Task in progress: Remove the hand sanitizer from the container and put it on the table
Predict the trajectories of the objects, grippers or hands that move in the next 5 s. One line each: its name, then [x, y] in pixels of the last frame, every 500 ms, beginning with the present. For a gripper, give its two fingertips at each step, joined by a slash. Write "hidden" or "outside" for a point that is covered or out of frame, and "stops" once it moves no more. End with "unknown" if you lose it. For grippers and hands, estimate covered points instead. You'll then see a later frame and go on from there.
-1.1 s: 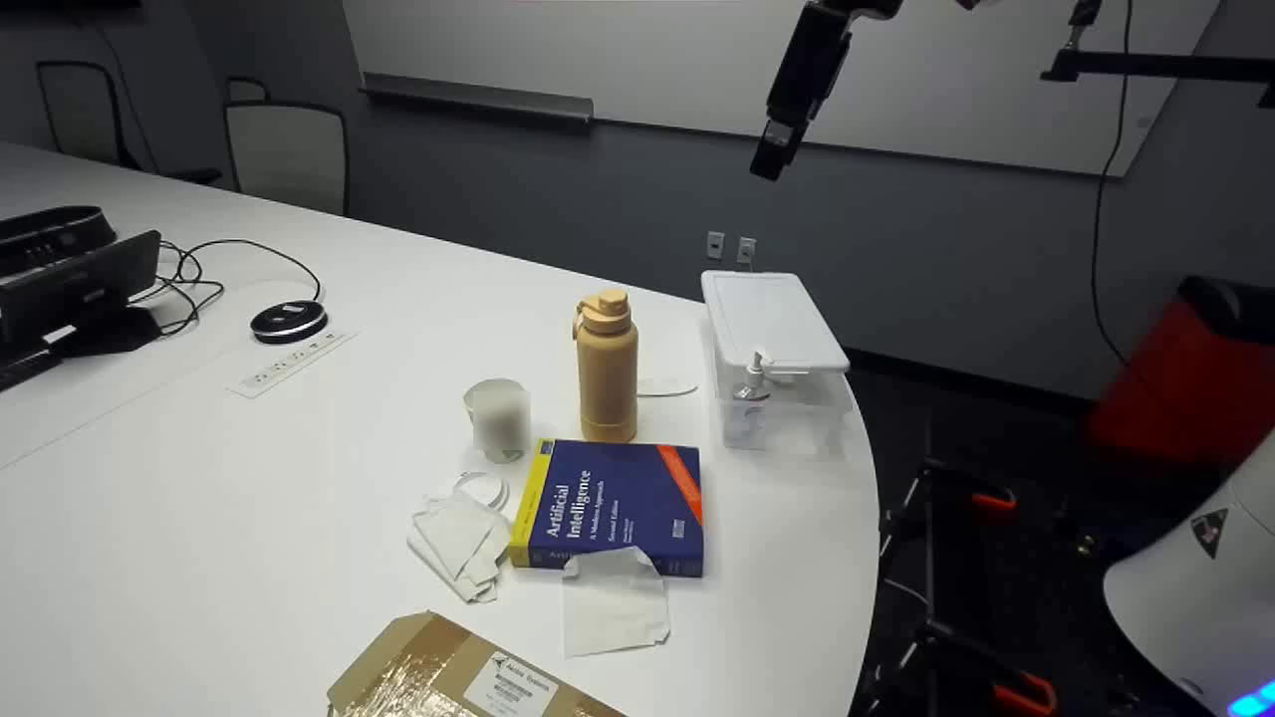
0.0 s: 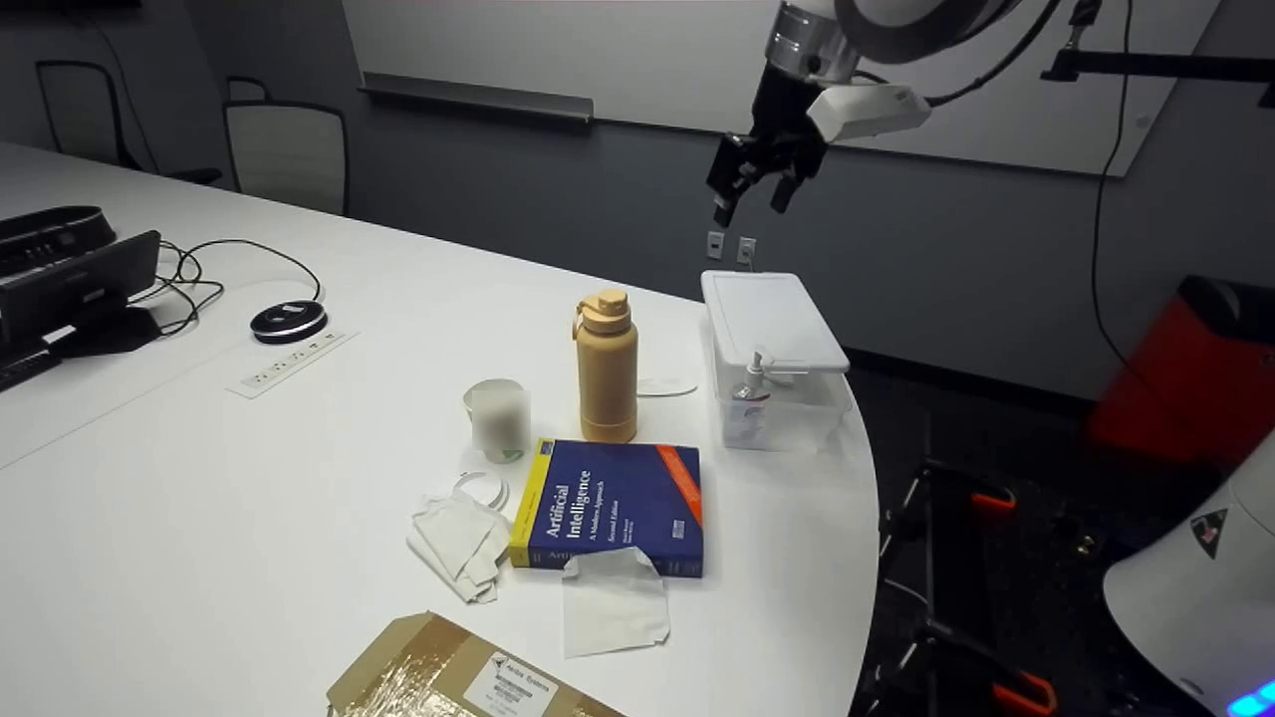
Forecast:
clear hand sanitizer pump bottle: [747, 404] [747, 404] [747, 404] [747, 404] [747, 404] [747, 404] [748, 404] [752, 402] [742, 377] [722, 345] [677, 352]
gripper: [772, 206]/[722, 220] [793, 278]/[737, 289] [783, 325]/[725, 329] [783, 343]/[726, 345] [785, 354]/[730, 360] [783, 362]/[730, 371] [770, 367]/[736, 374] [768, 372]/[752, 375] [760, 354]/[744, 357] [740, 306]/[722, 308] [699, 296]/[679, 300]

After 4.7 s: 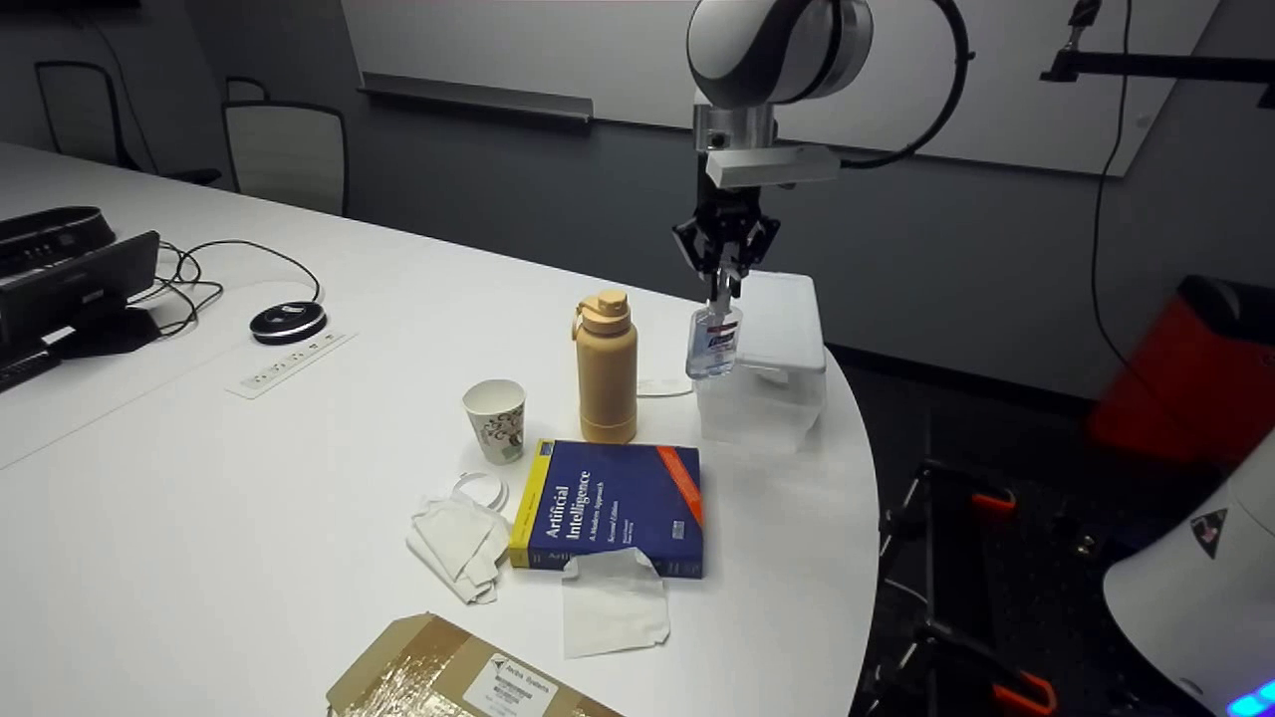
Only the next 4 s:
clear hand sanitizer pump bottle: [715, 335] [655, 362] [564, 422] [540, 486] [516, 549] [518, 581] stops
gripper: [732, 296]/[713, 298] [674, 311]/[653, 316] [581, 371]/[558, 383] [537, 455]/[515, 469] [519, 508]/[497, 524] [526, 530]/[505, 548] [539, 518]/[484, 564] [532, 438]/[459, 488] [548, 331]/[468, 363]

